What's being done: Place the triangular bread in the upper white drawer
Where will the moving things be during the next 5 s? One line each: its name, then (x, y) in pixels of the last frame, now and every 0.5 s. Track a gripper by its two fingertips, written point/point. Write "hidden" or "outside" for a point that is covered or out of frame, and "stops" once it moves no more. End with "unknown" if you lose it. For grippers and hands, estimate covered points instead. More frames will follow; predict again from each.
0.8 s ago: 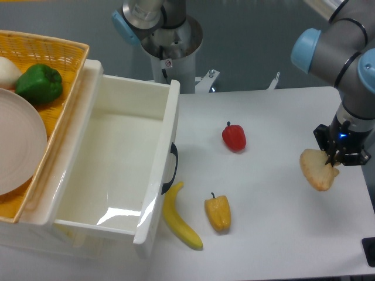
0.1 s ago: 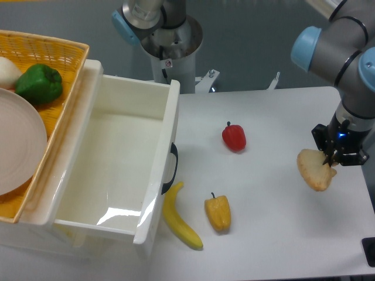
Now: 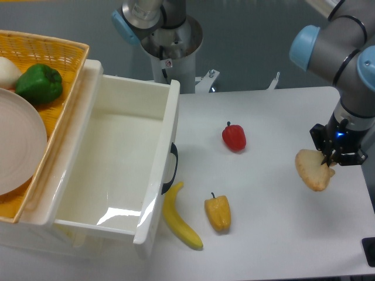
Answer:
triangular bread: (313, 169) (295, 161) (249, 159) (210, 151) (176, 148) (140, 142) (123, 143) (116, 149) (119, 159) (140, 168) (145, 169)
gripper: (325, 167)/(325, 167) (306, 156)/(306, 156) (261, 152)/(261, 152) (217, 146)/(217, 146) (190, 140)/(190, 140) (150, 135)/(150, 135) (133, 137)/(133, 137) (127, 144)/(124, 142) (127, 152)/(116, 144) (136, 157)/(109, 135) (136, 157)/(106, 133)

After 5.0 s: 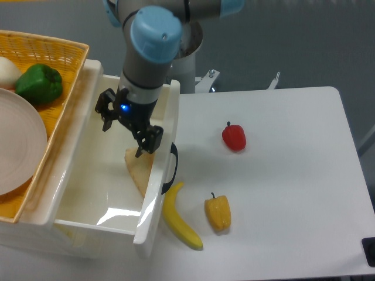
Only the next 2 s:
gripper: (136, 157)/(106, 133) (158, 150)/(123, 128) (214, 152)/(174, 137) (272, 149)/(234, 134) (301, 139)/(270, 121)

